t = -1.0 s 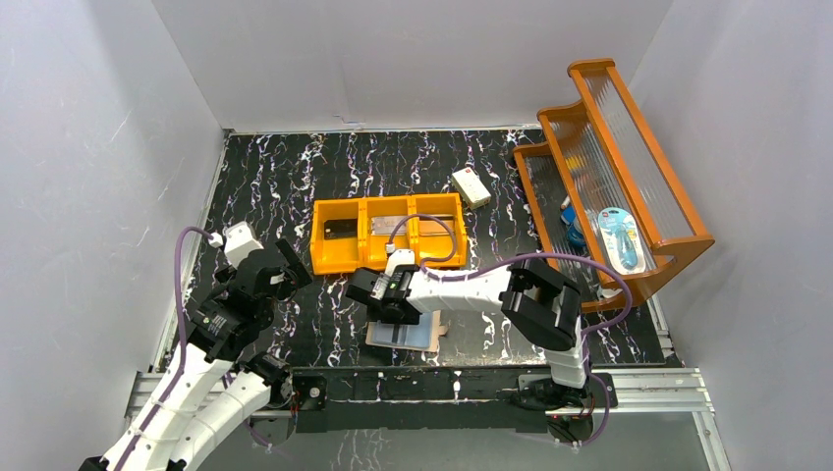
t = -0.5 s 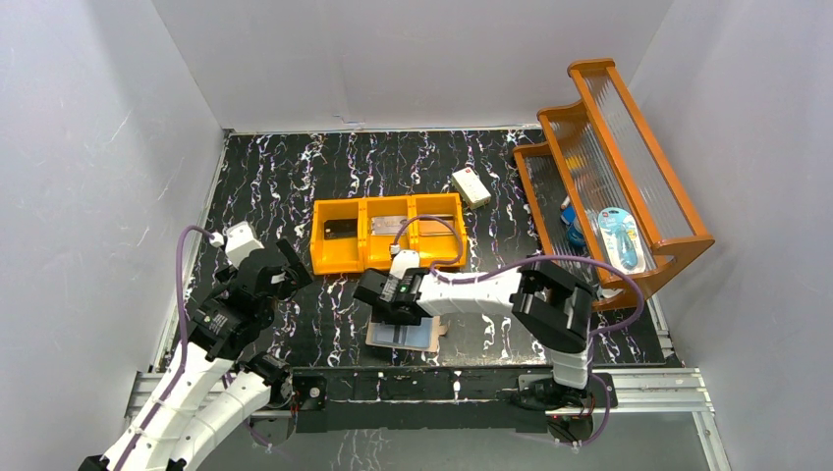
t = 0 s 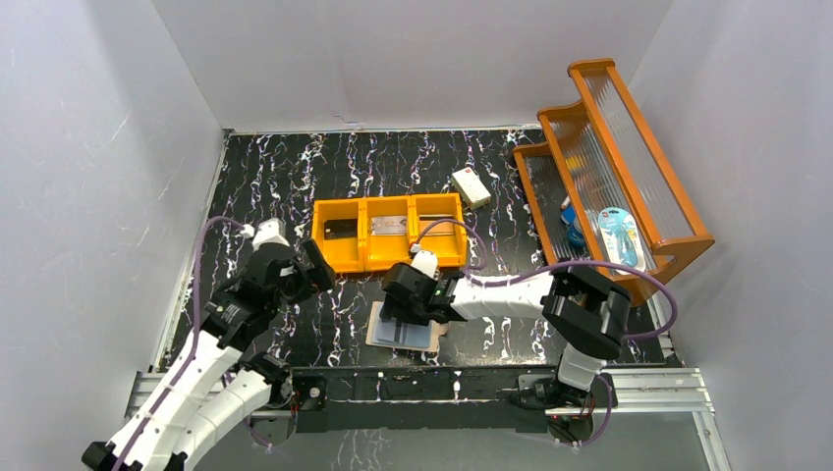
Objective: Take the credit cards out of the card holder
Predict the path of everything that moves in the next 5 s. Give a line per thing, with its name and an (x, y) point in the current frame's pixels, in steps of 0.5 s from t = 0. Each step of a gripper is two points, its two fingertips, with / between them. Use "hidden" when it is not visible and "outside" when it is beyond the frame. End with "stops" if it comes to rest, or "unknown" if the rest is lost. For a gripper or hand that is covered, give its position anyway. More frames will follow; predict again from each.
robot's left gripper: (294, 285)/(330, 273) (351, 323)/(372, 315) (371, 328)/(380, 323) (378, 327)/(384, 324) (385, 330)/(385, 330) (388, 326)/(390, 325) (398, 328)/(403, 328) (383, 328)/(388, 328) (380, 329)/(380, 329) stops
robot's right gripper: (382, 314)/(405, 318) (382, 313)/(404, 318) (382, 313)/(403, 319) (382, 313)/(403, 319) (380, 312)/(404, 319) (389, 310)/(416, 318) (414, 305)/(440, 317) (400, 308)/(417, 314) (399, 319)/(412, 324) (397, 321)/(407, 326) (401, 325)/(403, 326)

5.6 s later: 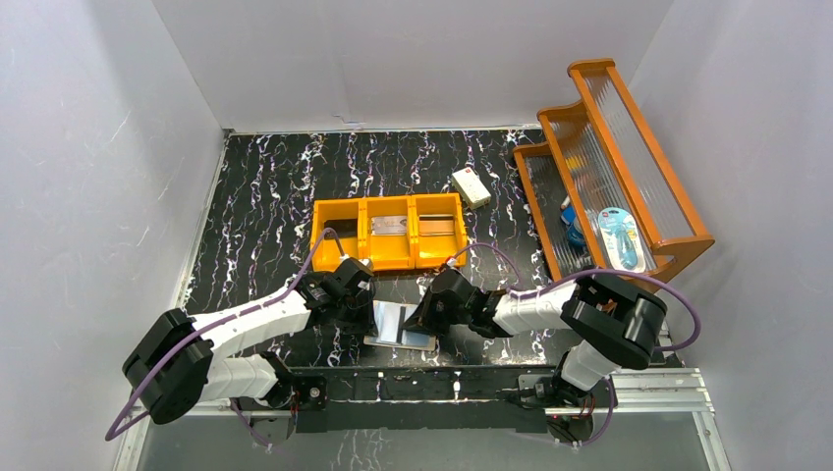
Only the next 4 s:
robot's left gripper: (376, 332)/(376, 332) (376, 333)/(377, 332) (376, 333)/(377, 333) (380, 323)/(386, 322) (378, 325)/(383, 325) (379, 325)/(382, 325) (378, 325)/(382, 325) (374, 326)/(380, 326) (364, 316)/(382, 314)
robot's right gripper: (405, 325)/(406, 326) (399, 323)/(406, 327) (406, 324)/(406, 324) (407, 325)/(407, 325) (406, 324)/(407, 325) (401, 323)/(404, 325) (405, 322)/(406, 322) (411, 321)/(411, 321) (419, 309)/(419, 309)

